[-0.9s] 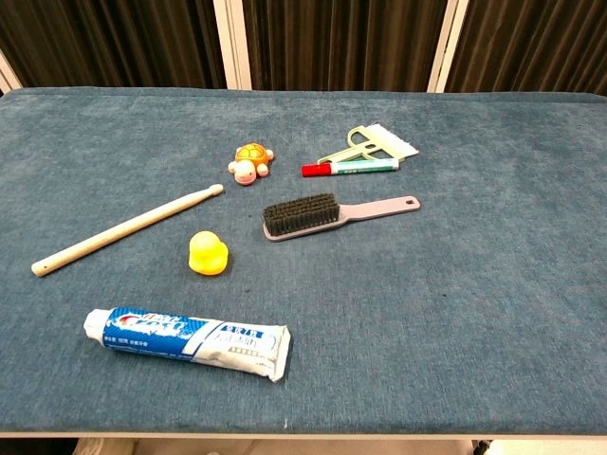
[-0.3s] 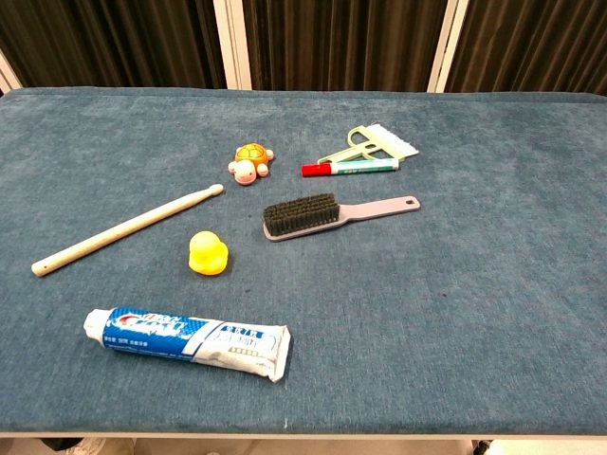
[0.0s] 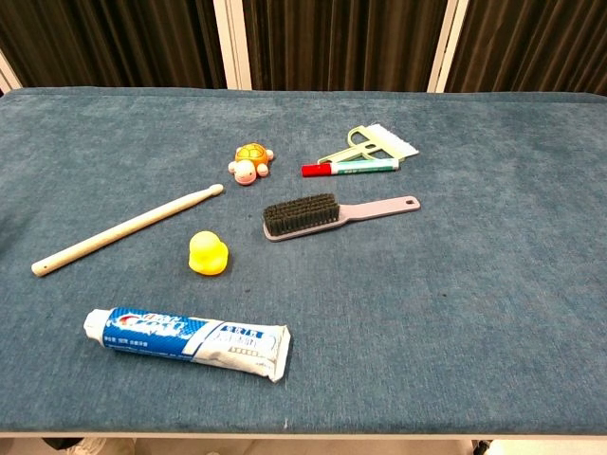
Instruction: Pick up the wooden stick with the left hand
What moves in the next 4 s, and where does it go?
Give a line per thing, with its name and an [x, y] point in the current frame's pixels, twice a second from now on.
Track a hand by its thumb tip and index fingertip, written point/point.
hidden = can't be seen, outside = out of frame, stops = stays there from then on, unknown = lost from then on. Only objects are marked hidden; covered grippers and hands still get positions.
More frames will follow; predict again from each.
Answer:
wooden stick: [124, 228] [124, 228] [124, 228] [124, 228] [124, 228] [125, 231] [112, 218] [71, 128] [43, 63]
left robot hand: outside [0, 220]/[17, 136] [65, 234]/[89, 166] [116, 233]/[130, 191] [119, 243]/[127, 214] [124, 245]/[126, 223] [115, 229]/[114, 209] [72, 141]/[72, 114] [42, 78]/[44, 45]

